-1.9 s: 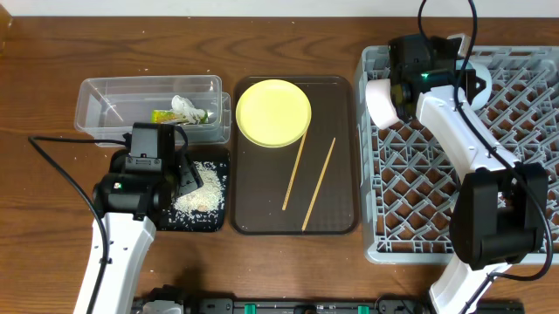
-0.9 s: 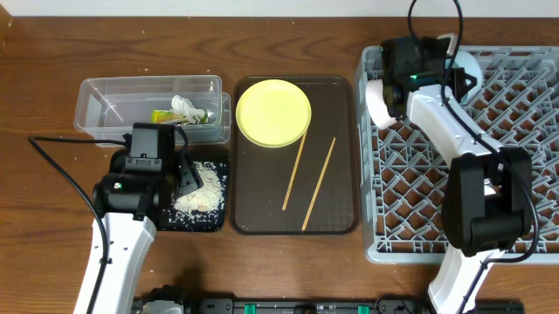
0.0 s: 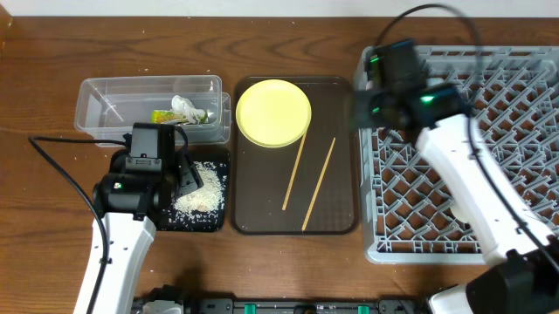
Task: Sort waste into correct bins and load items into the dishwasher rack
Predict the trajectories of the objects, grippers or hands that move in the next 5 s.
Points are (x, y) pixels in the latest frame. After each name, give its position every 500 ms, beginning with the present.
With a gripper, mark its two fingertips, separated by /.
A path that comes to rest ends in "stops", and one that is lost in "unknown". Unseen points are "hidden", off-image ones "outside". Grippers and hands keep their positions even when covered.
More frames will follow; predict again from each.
wooden chopstick: (319, 184) (319, 184) (318, 183) (327, 177) (372, 162) (411, 170) (407, 185) stops
wooden chopstick: (297, 164) (297, 164) (297, 164) (297, 164) (297, 164) (297, 164) (297, 164) (297, 164) (298, 164) (309, 167) (339, 159)
robot's right gripper: (342, 114)/(371, 112) (304, 168)/(331, 168) (308, 182)/(325, 183) (316, 182)/(316, 182) (361, 151)/(361, 151) (415, 165)/(415, 165) (402, 156)/(420, 157) (327, 136)/(351, 132) (289, 169)/(311, 167) (317, 176)/(317, 176) (326, 166)/(326, 166)

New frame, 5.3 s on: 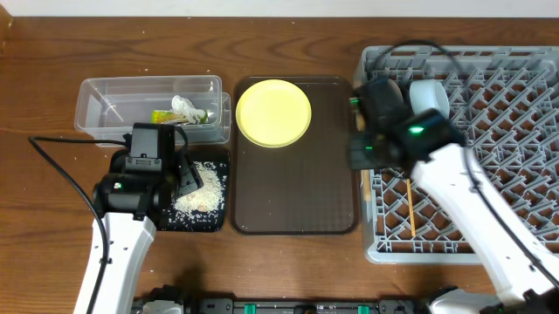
wooden chopstick: (362, 147) (380, 161) (398, 175) (405, 181) (405, 181) (405, 181) (405, 181) (405, 181) (405, 181) (412, 173) (407, 183)
robot's right gripper: (369, 154)/(369, 154) (414, 175)/(421, 176) (394, 133)/(413, 134) (398, 150)/(410, 150) (401, 171)/(414, 174) (401, 170)/(415, 174) (399, 165)/(415, 171) (407, 158)/(420, 164) (411, 163)/(411, 163) (419, 151)/(419, 151) (407, 159)/(407, 159)

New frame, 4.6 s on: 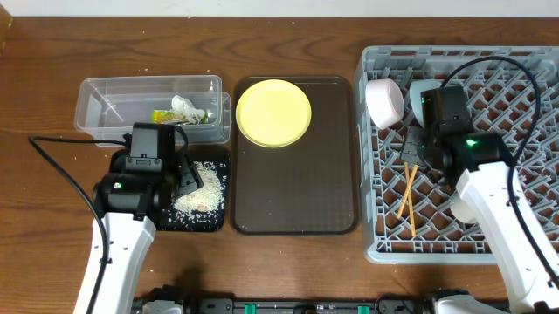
wooden chopstick: (414, 171) (405, 186) (395, 194) stops
yellow plate: (273, 113) (273, 113) (273, 113) (273, 113) (275, 118) (280, 130) (287, 138) (344, 131) (420, 144) (438, 157) (428, 159)
robot's right gripper: (421, 148)/(421, 148) (405, 160)/(407, 160) (389, 139)/(418, 139) (307, 104)/(336, 99) (297, 126)/(319, 127) (314, 137)/(321, 138) (323, 141)/(323, 141) (382, 119)/(382, 119) (480, 139)/(480, 139) (476, 142)/(476, 142) (416, 136)/(456, 138)

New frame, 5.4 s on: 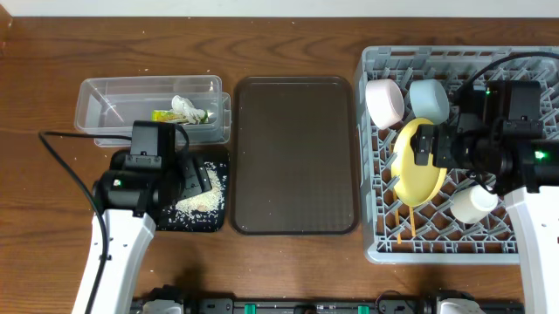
robot's left gripper: (164, 187)/(202, 176) (156, 202)/(198, 193) (135, 211)/(186, 206) stops
robot's right gripper: (411, 142)/(459, 144) (417, 158)/(467, 160) (417, 192)/(467, 193) (415, 202)/(465, 203) (420, 191)/(472, 191) (423, 182)/(479, 177) (415, 171)/(468, 168) (409, 179)/(459, 177) (416, 178)/(466, 178) stops

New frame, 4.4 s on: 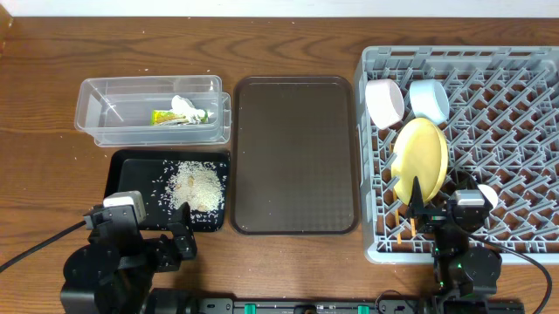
robot's left gripper: (135, 212)/(186, 206) (135, 212)/(187, 206) (135, 212)/(186, 206) (135, 212)/(187, 206) (135, 212)/(187, 206) (135, 212)/(187, 206) (135, 212)/(187, 206) (134, 214)/(186, 207) (136, 205)/(184, 197) (141, 173)/(187, 168) (152, 182)/(195, 176)

